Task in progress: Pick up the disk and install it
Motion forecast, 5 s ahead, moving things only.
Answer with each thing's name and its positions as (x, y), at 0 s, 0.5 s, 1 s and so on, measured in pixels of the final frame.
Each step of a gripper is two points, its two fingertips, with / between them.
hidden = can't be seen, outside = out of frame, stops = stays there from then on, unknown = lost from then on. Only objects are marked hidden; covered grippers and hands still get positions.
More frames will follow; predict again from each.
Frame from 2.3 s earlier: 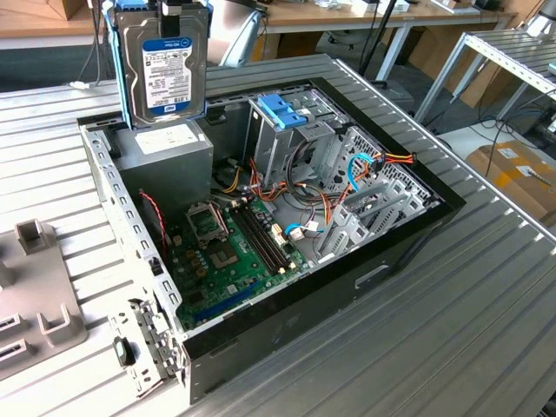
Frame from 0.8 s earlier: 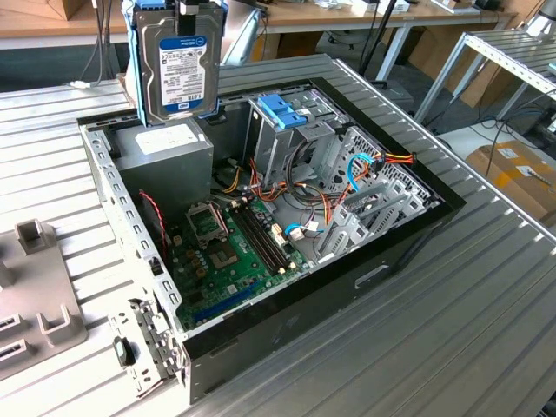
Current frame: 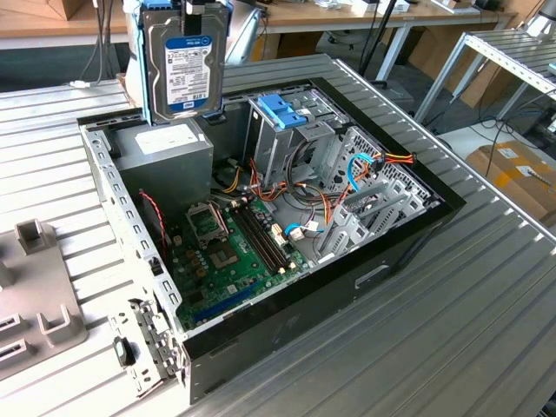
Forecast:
hard disk in blue caddy: (182, 60) (188, 59) (197, 58) (207, 57) (213, 57) (217, 57) (221, 57) (222, 56) (223, 56) stops
gripper: (181, 26)/(190, 36) (190, 25)/(199, 35) (199, 24)/(208, 34) (208, 24)/(218, 34) (215, 23)/(225, 33) (222, 23)/(232, 32) (223, 23)/(233, 32) (223, 23)/(233, 32) (224, 22)/(234, 32) (226, 22)/(236, 32) (228, 22)/(238, 32)

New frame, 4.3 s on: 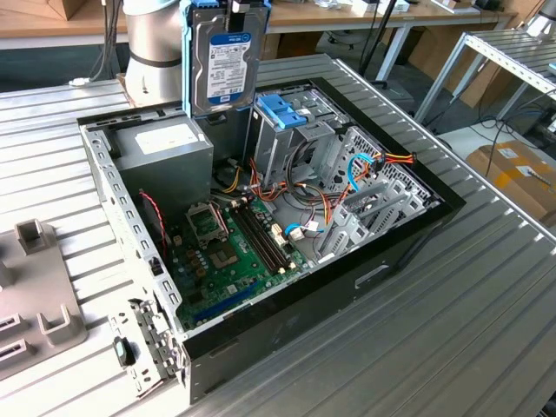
hard disk in blue caddy: (224, 56) (226, 56) (227, 56) (228, 56) (230, 56) (233, 55) (238, 55) (243, 54) (248, 53) stops
gripper: (226, 22)/(235, 32) (228, 22)/(237, 32) (230, 22)/(239, 31) (231, 22)/(241, 31) (232, 22)/(242, 31) (234, 22)/(244, 31) (239, 21)/(249, 31) (245, 21)/(255, 30) (251, 20)/(261, 29) stops

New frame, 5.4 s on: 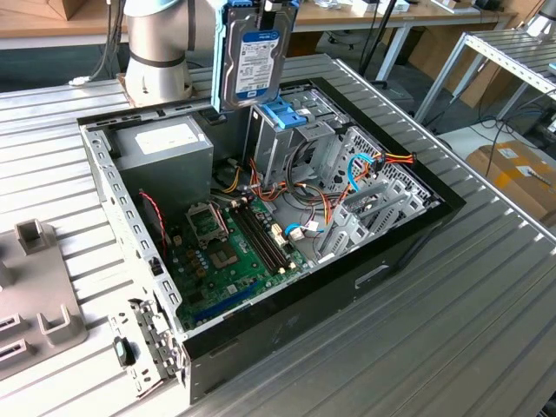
hard disk in blue caddy: (253, 53) (258, 52) (263, 52) (269, 51) (274, 51) (280, 50) (286, 49) (292, 49) (298, 49) (302, 52) (306, 56)
gripper: (255, 20)/(265, 29) (261, 20)/(271, 29) (266, 19)/(276, 28) (271, 19)/(281, 28) (276, 18)/(286, 27) (282, 18)/(292, 27) (290, 17)/(300, 26) (298, 17)/(308, 25) (303, 16)/(314, 25) (304, 17)/(315, 25) (310, 21)/(320, 30)

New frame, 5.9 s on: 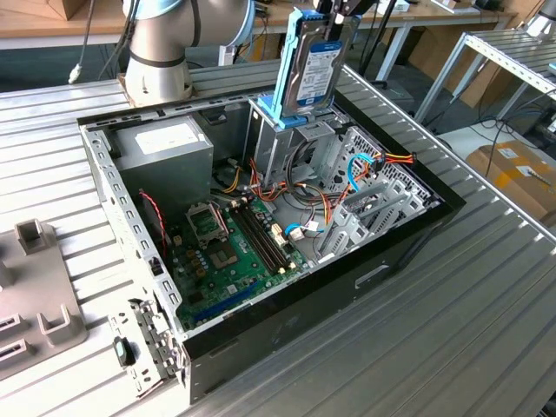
hard disk in blue caddy: (314, 63) (314, 61) (315, 60) (315, 59) (316, 59) (318, 60) (322, 64) (326, 67) (330, 71) (333, 73) (335, 76)
gripper: (320, 30)/(331, 39) (320, 30)/(332, 39) (320, 30)/(332, 39) (321, 27)/(333, 36) (322, 24)/(333, 33) (324, 26)/(335, 34) (329, 30)/(341, 39) (333, 33)/(345, 42) (338, 37)/(350, 46) (340, 38)/(352, 48) (342, 40)/(354, 50)

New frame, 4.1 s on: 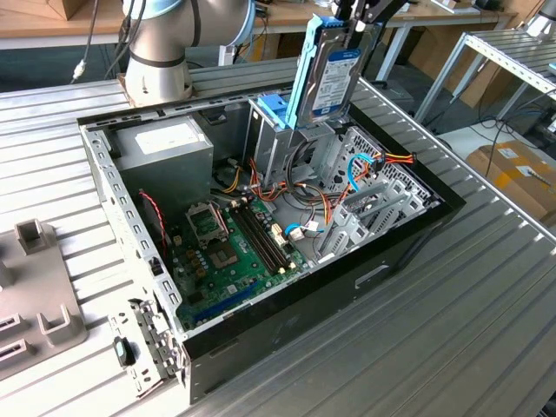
hard disk in blue caddy: (331, 71) (333, 74) (335, 76) (338, 79) (339, 80) (341, 82) (343, 84) (345, 85) (345, 84) (348, 85) (353, 88)
gripper: (339, 37)/(351, 47) (340, 39)/(353, 48) (343, 40)/(355, 50) (346, 43)/(358, 53) (350, 46)/(363, 56) (352, 48)/(365, 58) (354, 50)/(367, 60) (355, 50)/(368, 60) (355, 50)/(368, 60) (357, 48)/(370, 58) (362, 51)/(375, 62)

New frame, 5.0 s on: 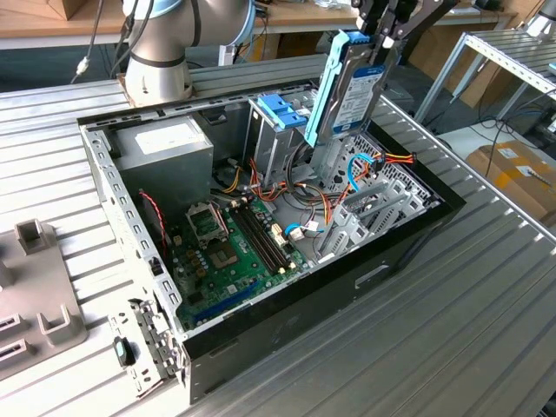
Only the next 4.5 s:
hard disk in blue caddy: (353, 88) (360, 94) (363, 97) (367, 100) (370, 102) (373, 105) (376, 107) stops
gripper: (362, 51)/(375, 62) (370, 57)/(384, 68) (375, 60)/(389, 71) (378, 63)/(393, 74) (382, 65)/(396, 76) (386, 68)/(400, 79) (389, 70)/(403, 81) stops

